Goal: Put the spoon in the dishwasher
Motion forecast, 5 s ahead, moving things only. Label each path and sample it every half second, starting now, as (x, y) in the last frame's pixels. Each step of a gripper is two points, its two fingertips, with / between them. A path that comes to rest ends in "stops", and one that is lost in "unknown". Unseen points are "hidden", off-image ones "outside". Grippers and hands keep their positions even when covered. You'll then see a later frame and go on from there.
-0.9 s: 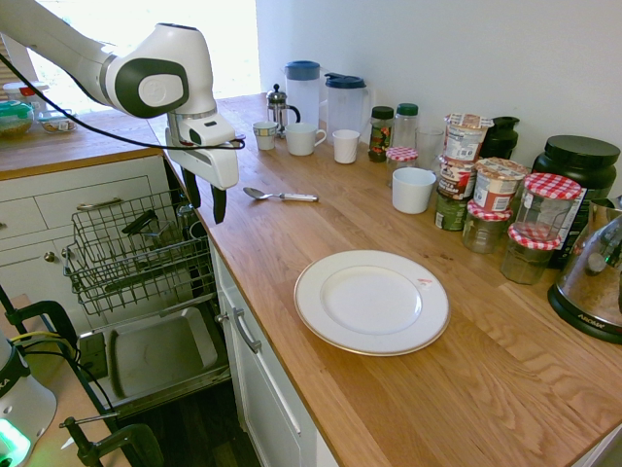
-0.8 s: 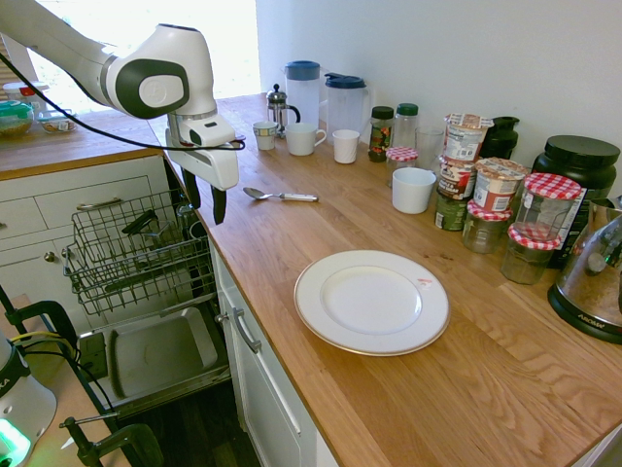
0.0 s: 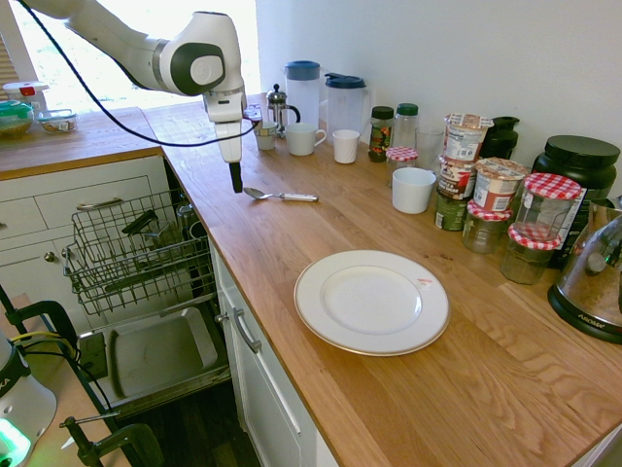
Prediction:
metal spoon with white handle: (281, 197) (281, 197) (281, 197) (281, 197) (281, 197) (281, 196) (283, 193) (286, 186) (257, 162) (195, 158) (158, 160)
gripper: (240, 190)/(239, 175) (258, 191)/(267, 176) (271, 198)/(283, 184) (274, 202)/(286, 189) (273, 202)/(285, 189) (274, 198)/(282, 189) (275, 197)/(279, 193) (281, 193)/(281, 193) (251, 160)/(252, 160) (183, 155)/(183, 155) (151, 162)/(151, 162)

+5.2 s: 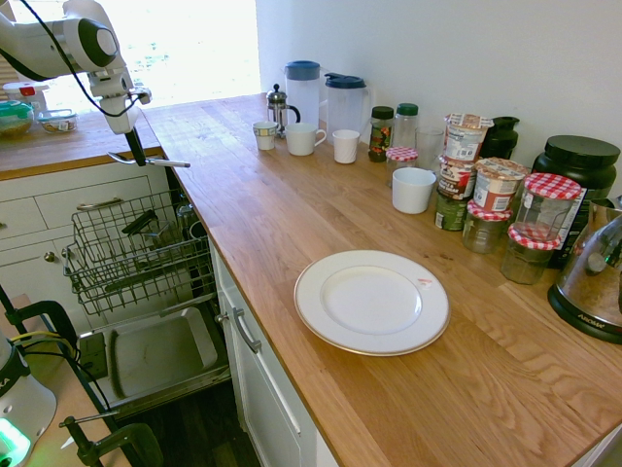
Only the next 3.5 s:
metal spoon with white handle: (149, 161) (129, 181) (129, 206) (131, 232) (134, 247) (134, 264) (134, 282) (134, 282)
gripper: (145, 163)/(145, 162) (124, 181)/(124, 181) (123, 213)/(123, 213) (126, 234)/(126, 234) (130, 250)/(130, 250) (134, 259)/(134, 258) (134, 259)/(134, 258) (132, 247)/(133, 240)

